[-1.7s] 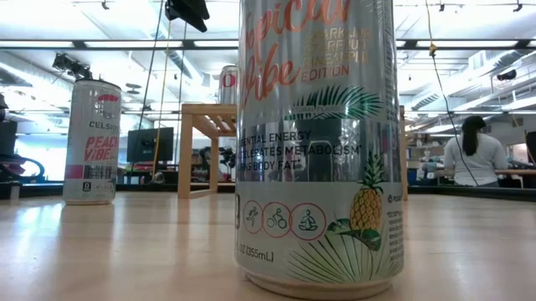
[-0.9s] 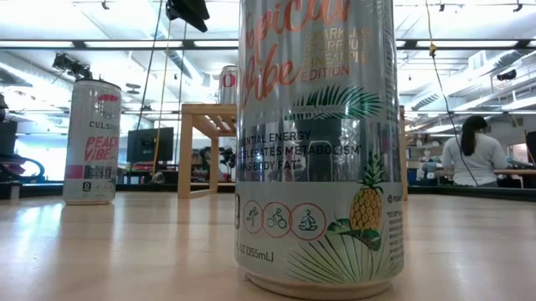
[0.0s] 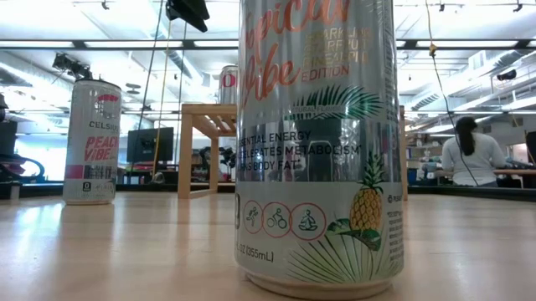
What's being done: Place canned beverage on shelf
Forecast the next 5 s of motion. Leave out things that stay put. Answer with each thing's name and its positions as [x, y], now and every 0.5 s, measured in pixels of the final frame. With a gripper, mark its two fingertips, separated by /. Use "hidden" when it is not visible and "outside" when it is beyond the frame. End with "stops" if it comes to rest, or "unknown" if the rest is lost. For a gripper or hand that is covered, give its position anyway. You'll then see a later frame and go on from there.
robot's left gripper: [205, 30]/[207, 19] [200, 32]/[202, 21] [200, 32]/[202, 21] [198, 22]/[197, 8] [198, 20]/[196, 6] [198, 20]/[197, 6] [198, 20]/[196, 6] [188, 24]/[186, 11] [188, 21]/[186, 6] [173, 31]/[169, 19] [160, 67]/[156, 57]
robot's right gripper: [314, 53]/[314, 53] [326, 36]/[326, 36] [342, 27]/[343, 28] [352, 21]/[355, 26] [365, 22]/[370, 37] [354, 22]/[359, 44] outside/[320, 12] outside outside [287, 19]/[286, 54] [283, 56]/[285, 80]

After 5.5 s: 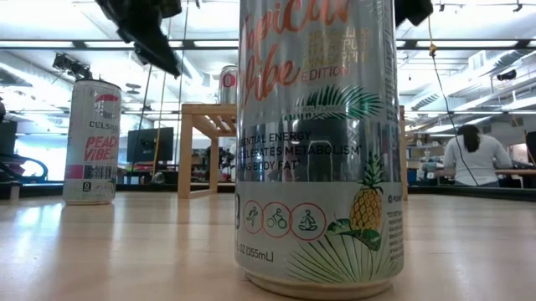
silver Diet Coke can: hidden hidden hidden hidden hidden hidden [246, 62] [238, 64] [228, 66] [224, 69] [225, 72]
robot's left gripper: [180, 72]/[178, 63] [207, 48]/[206, 36] [213, 40]/[213, 27] [213, 40]/[213, 28] [213, 41]/[212, 29] [213, 41]/[212, 29] [212, 42]/[211, 30] [212, 49]/[213, 39] [204, 54]/[204, 43] [203, 54]/[202, 43] [201, 56]/[200, 46]
robot's right gripper: [285, 91]/[286, 109] [284, 104]/[286, 120] [284, 107]/[285, 123] [276, 125]/[279, 138] [278, 128]/[280, 138] [254, 90]/[261, 105] [234, 32]/[245, 48] [234, 14]/[245, 33] [212, 29]/[225, 48] [211, 52]/[224, 66] [214, 56]/[229, 70]

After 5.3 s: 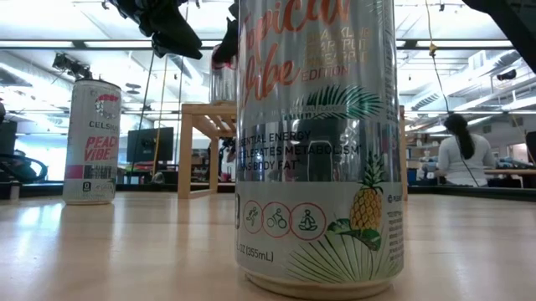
robot's left gripper: [201, 56]/[200, 46] [200, 57]/[200, 46] [193, 64]/[193, 53] [192, 48]/[188, 33] [144, 57]/[131, 39] [146, 59]/[137, 42] [161, 45]/[153, 25] [172, 34]/[164, 13] [174, 28]/[165, 3] [150, 64]/[133, 31] [135, 82]/[119, 66]
robot's right gripper: [213, 55]/[229, 70] [212, 39]/[228, 56] outside/[229, 11] outside outside outside outside stops

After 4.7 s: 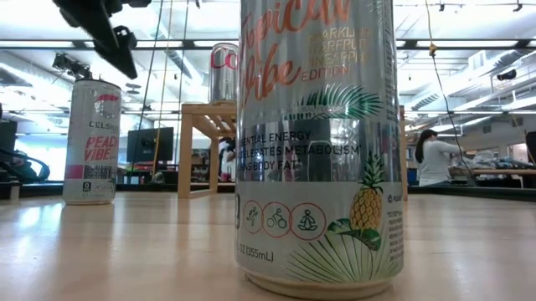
robot's left gripper: [135, 77]/[116, 52] [121, 88]/[105, 76] [116, 91]/[103, 77] [108, 93]/[94, 79] [102, 94]/[90, 81] [111, 95]/[99, 83] [111, 107]/[100, 98] [108, 107]/[95, 96] stops

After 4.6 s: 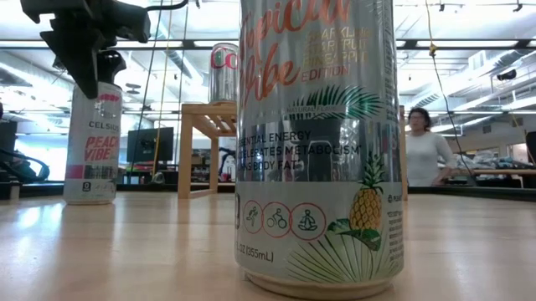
Celsius Peach Vibe can: [93, 142] [94, 142] [110, 111] [147, 59] [173, 19] [207, 16] [237, 7] [241, 4] [238, 6] [234, 8] hidden
robot's left gripper: [108, 106]/[94, 96] [110, 105]/[93, 96] [123, 79]/[105, 66] [150, 33]/[127, 10] outside outside outside outside outside outside outside
robot's right gripper: outside outside outside outside/[226, 19] outside/[217, 12] outside/[216, 12] outside/[216, 9] outside/[217, 0] outside/[218, 1] outside/[224, 11] outside

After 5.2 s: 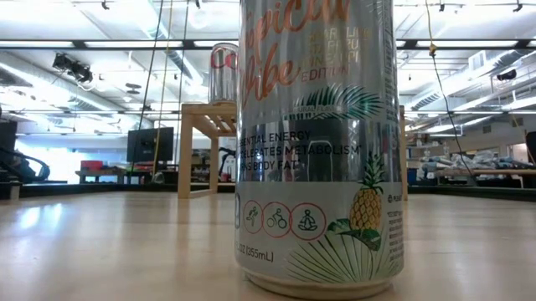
robot's left gripper: outside [185, 21]/[161, 6] stops
robot's right gripper: outside outside outside/[345, 8] [345, 34]/[349, 44] [340, 62]/[344, 70] [338, 75]/[340, 83] [340, 74]/[343, 85] [340, 86]/[344, 97] [344, 70]/[347, 81] [347, 60]/[353, 70] [353, 45]/[359, 59]

